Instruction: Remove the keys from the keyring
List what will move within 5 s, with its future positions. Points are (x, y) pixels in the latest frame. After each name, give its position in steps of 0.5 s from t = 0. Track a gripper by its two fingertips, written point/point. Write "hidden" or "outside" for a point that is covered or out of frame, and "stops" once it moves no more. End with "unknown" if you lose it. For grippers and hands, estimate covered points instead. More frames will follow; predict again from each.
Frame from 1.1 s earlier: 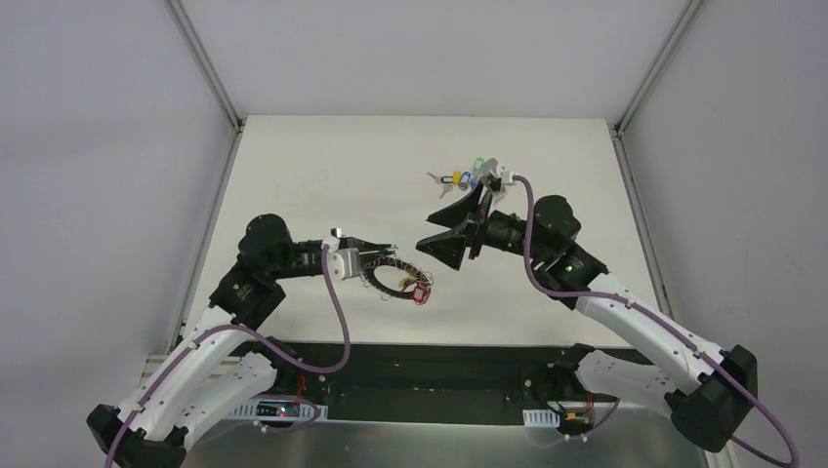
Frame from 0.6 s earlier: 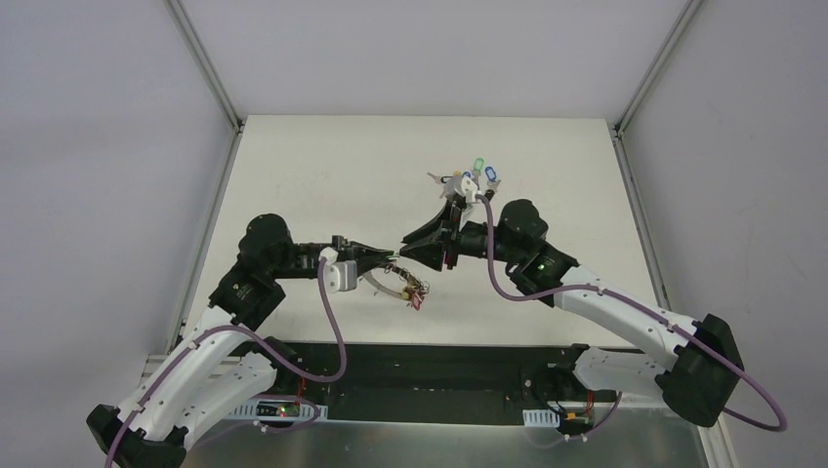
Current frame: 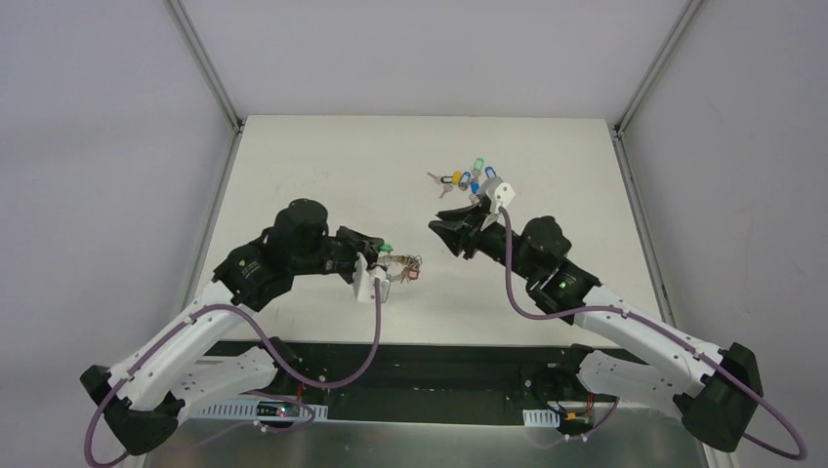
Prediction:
large metal keyring with red tag: (400, 268) (407, 234) (425, 263) (439, 272) (431, 264) (437, 265) (434, 272) (431, 269) (441, 273) (441, 264) (451, 259)
key with green tag: (384, 247) (395, 230) (419, 239) (428, 247) (428, 246) (427, 246) (427, 245) (428, 242) (429, 241) stops
robot's left gripper: (384, 242)/(384, 243) (391, 220)/(391, 220) (419, 230)/(419, 230) (428, 238)/(428, 238) stops
robot's right gripper: (430, 222)/(437, 213) (441, 226)/(449, 217) (443, 228)/(452, 216) (435, 241)/(442, 228) (437, 252)/(443, 239) (438, 263)/(443, 245) (431, 256)/(433, 248) (424, 254)/(424, 253) (433, 250)/(433, 250) (442, 245)/(442, 244) (455, 237)/(455, 237)

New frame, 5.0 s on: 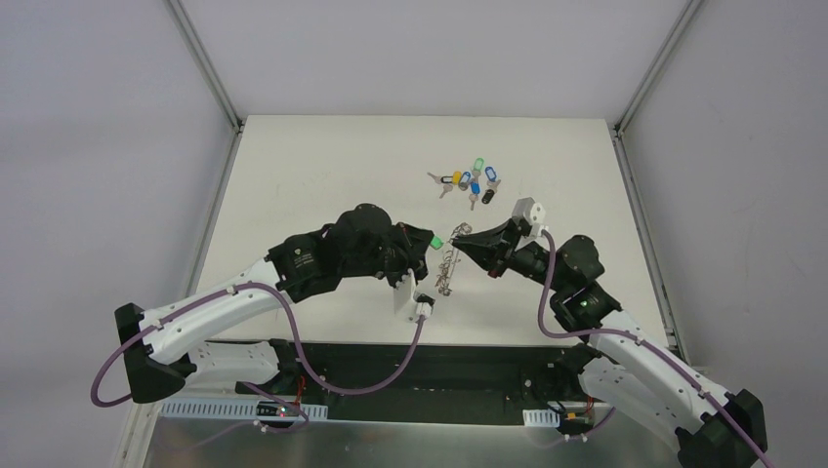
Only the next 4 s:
large metal keyring with red tag: (452, 259) (473, 243) (494, 228) (513, 226) (518, 233) (485, 226) (402, 208) (342, 204) (320, 203)
key with green tag: (435, 242) hidden hidden hidden hidden (440, 189) hidden hidden (440, 189)
robot's left gripper: (429, 234)/(429, 234) (430, 243)/(430, 243) (427, 240)/(427, 241) (440, 206)/(440, 206) (441, 183)/(458, 177) (410, 170)/(440, 162) (293, 167)/(335, 162) (286, 204)/(327, 196) (281, 201)/(320, 189)
robot's right gripper: (455, 237)/(455, 237) (448, 223)/(448, 223) (489, 202)/(489, 202) (526, 204)/(527, 204) (539, 206)/(539, 206) (515, 211)/(515, 211) (423, 183)/(426, 182) (410, 167)/(448, 155) (475, 166)/(516, 160)

